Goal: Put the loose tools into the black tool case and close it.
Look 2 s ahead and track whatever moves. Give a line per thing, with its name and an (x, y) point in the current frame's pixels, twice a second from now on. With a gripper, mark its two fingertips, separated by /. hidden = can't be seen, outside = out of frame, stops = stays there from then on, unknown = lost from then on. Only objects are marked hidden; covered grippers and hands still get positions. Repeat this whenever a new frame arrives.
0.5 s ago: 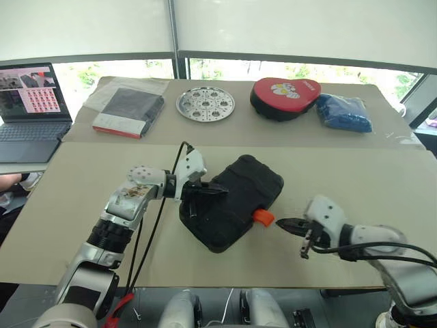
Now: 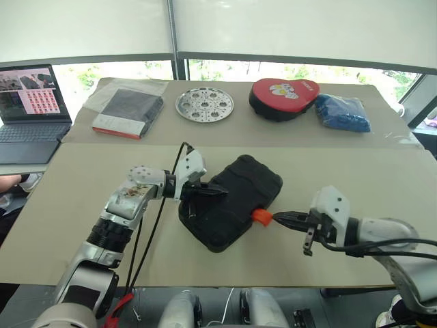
orange tool case latch: (262, 217) (259, 218) (255, 215) stops
right gripper: (272, 218)/(273, 215) (263, 222)/(263, 220) (255, 221)/(256, 219) stops

